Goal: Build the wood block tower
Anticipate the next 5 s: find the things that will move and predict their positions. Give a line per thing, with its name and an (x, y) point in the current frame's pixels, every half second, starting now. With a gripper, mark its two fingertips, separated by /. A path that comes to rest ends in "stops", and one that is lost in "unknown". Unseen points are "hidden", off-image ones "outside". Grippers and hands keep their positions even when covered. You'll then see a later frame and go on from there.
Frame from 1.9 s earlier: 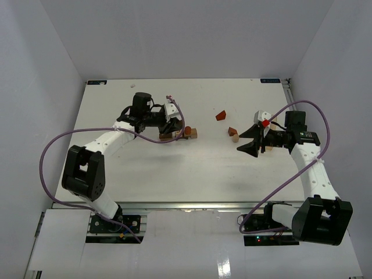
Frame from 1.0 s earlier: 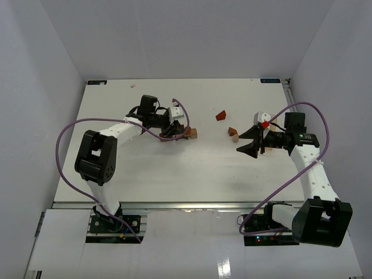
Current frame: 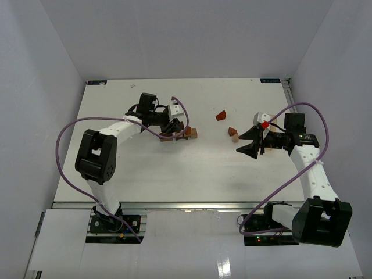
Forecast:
robot's left gripper: (180, 124)/(181, 129) (180, 126)/(181, 132) (180, 127)/(181, 132) (180, 127)/(181, 132) (180, 127)/(181, 132) (179, 126)/(181, 133) (179, 124)/(181, 134) (176, 107)/(183, 123) (162, 127)/(174, 139) (150, 132)/(165, 142) (148, 132)/(163, 142)
robot's right gripper: (236, 149)/(239, 137) (236, 149)/(239, 137) (236, 149)/(239, 137) (236, 149)/(239, 137) (236, 149)/(239, 137) (236, 149)/(239, 137) (236, 149)/(239, 137) (237, 149)/(240, 136) (235, 146)/(242, 134) (233, 140)/(244, 133) (232, 139)/(242, 135)

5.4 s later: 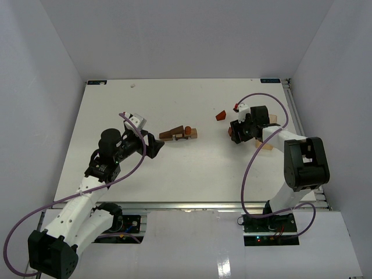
light wood cylinder: hidden hidden hidden (202, 125) (202, 127) (199, 129) (196, 128) stops
robot's right gripper: (232, 139)/(241, 135) (233, 138)/(238, 136) (232, 132)/(236, 128) (207, 127)/(208, 121) (202, 130)/(201, 124) (198, 132)/(198, 127) (196, 130)/(195, 125) (194, 131)/(194, 126) stops

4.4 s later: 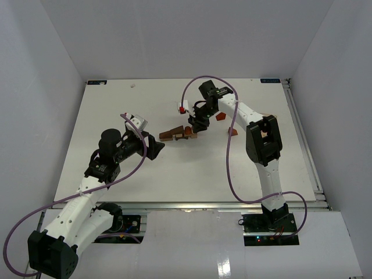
robot's left gripper: (149, 133)/(164, 143) (149, 133)/(164, 143) (149, 133)/(164, 143) (149, 133)/(164, 143) (149, 133)/(164, 143) (149, 133)/(164, 143) (149, 133)/(164, 143) (150, 134)/(164, 144) (150, 134)/(165, 144) (151, 134)/(165, 145) (165, 136)/(174, 149)
robot's right gripper: (193, 132)/(193, 127) (193, 132)/(192, 127) (193, 132)/(192, 127) (193, 132)/(192, 126) (193, 133)/(192, 123) (211, 127)/(211, 115) (235, 145)/(233, 129) (234, 135)/(232, 120) (232, 136)/(230, 124) (231, 134)/(230, 129) (225, 139)/(224, 133)

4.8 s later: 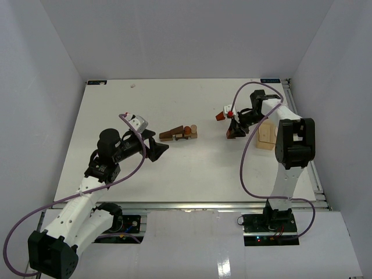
orange-brown wedge block: (231, 134) (229, 139) (227, 143) (226, 148) (225, 147) (213, 136) (194, 124) (193, 124) stops
robot's left gripper: (156, 133)/(169, 145) (188, 147)/(194, 163) (204, 148)/(210, 164) (212, 147)/(217, 162) (201, 147)/(208, 162) (165, 138)/(176, 148) (155, 142)/(169, 154) stops
robot's right gripper: (228, 137)/(228, 132) (222, 144)/(221, 138) (224, 148)/(223, 142) (225, 151)/(223, 144) (225, 150)/(223, 144) (210, 134)/(210, 129) (191, 126)/(191, 120) (191, 127)/(190, 122) stops

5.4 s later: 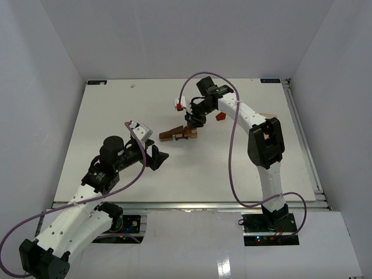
red-brown wedge block: (221, 116) (221, 116) (221, 116) (221, 116) (221, 116) (221, 116) (221, 116) (221, 118) (219, 127) (217, 142) (217, 151)
robot's left gripper: (154, 142)/(168, 154) (154, 142)/(168, 154) (154, 142)/(168, 154) (154, 141)/(168, 154) (154, 142)/(168, 154) (154, 141)/(168, 154) (154, 141)/(167, 153) (153, 141)/(167, 153) (158, 144)/(170, 158) (172, 146)/(180, 159) (195, 154)/(200, 170)
robot's right gripper: (189, 128)/(188, 123) (189, 129)/(188, 122) (188, 129)/(187, 119) (203, 111)/(204, 100) (225, 122)/(221, 107) (225, 119)/(221, 106) (225, 120)/(222, 109) (224, 117)/(223, 111) (224, 127)/(223, 121) (220, 151)/(219, 144) (218, 155)/(217, 148)

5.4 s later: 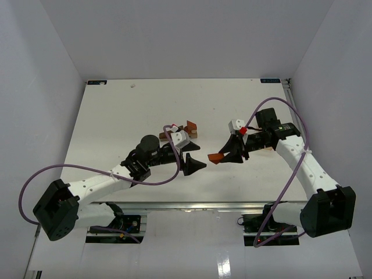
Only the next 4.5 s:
red-brown wedge block: (216, 158) (217, 159) (217, 159) (218, 159) (218, 159) (210, 164) (209, 174) (212, 173) stops
robot's left gripper: (200, 148)/(206, 165) (209, 147)/(213, 163) (214, 150)/(218, 165) (216, 153)/(218, 164) (216, 157)/(217, 164) (206, 162)/(208, 168) (207, 173)/(206, 177) (210, 172)/(210, 176) stops
robot's right gripper: (219, 160)/(218, 153) (220, 161)/(219, 154) (222, 160)/(221, 153) (221, 161)/(221, 154) (221, 162)/(220, 152) (226, 162)/(223, 140) (222, 172)/(216, 156) (218, 177)/(213, 165) (216, 177)/(211, 167) (215, 176)/(211, 169)

